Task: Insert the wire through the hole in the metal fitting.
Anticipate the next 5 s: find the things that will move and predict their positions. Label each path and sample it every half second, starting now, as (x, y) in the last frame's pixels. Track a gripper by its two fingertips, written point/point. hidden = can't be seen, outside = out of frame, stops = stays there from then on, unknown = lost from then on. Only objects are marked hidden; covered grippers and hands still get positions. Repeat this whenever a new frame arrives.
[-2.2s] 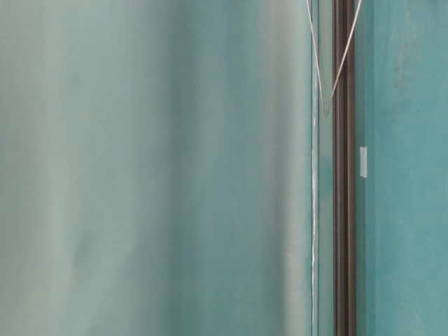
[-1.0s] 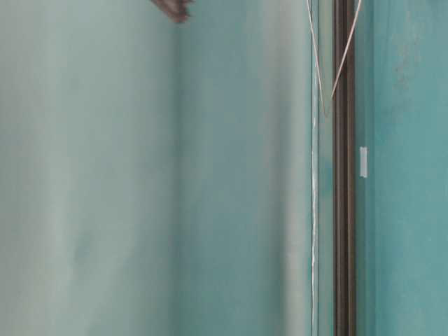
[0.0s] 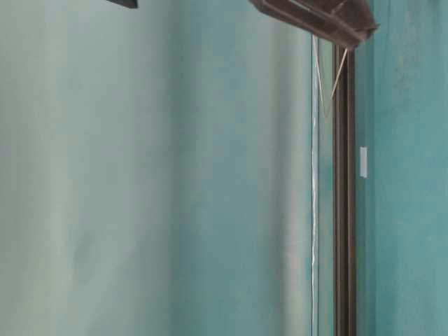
thin white wire: (339, 73) (339, 73) (339, 73) (339, 73) (339, 73) (342, 64) (346, 51) (346, 50) (347, 47) (348, 43) (345, 54)
right gripper: (357, 46)/(378, 27) (416, 55)/(440, 40) outside outside outside outside (412, 62)/(421, 50) (372, 49)/(382, 38) (372, 30)/(382, 21) (372, 10)/(382, 4) outside
left gripper: outside outside (339, 333)/(347, 335) (339, 331)/(348, 333) (337, 330)/(348, 332) (330, 329)/(341, 331) (319, 328)/(330, 330) (318, 328)/(329, 330) outside outside outside

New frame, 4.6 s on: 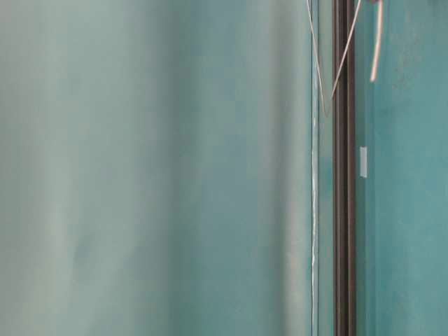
thin white wire: (348, 42) (344, 58) (341, 70) stops

